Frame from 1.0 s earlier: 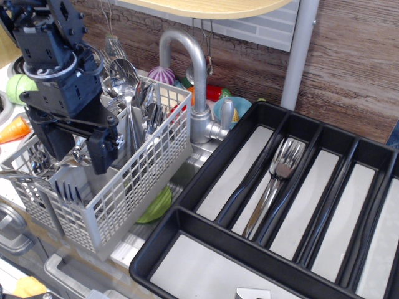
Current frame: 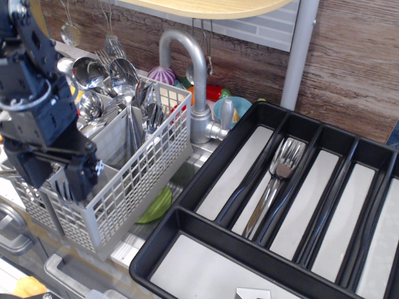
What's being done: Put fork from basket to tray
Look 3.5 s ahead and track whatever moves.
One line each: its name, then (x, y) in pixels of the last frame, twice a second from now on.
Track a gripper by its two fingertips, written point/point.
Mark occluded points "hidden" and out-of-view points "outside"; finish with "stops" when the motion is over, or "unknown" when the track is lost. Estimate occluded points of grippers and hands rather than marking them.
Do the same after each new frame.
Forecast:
silver fork: (77, 209) (70, 181) (63, 153) (57, 126) (112, 121) (187, 126) (220, 144) (223, 159)
black robot gripper: (36, 186)/(79, 200) (29, 152)/(71, 166) (21, 119)/(63, 132) (13, 85)/(55, 98) (72, 76)/(112, 82) (151, 92)/(186, 90) (185, 119)/(219, 113) (192, 135)/(225, 128)

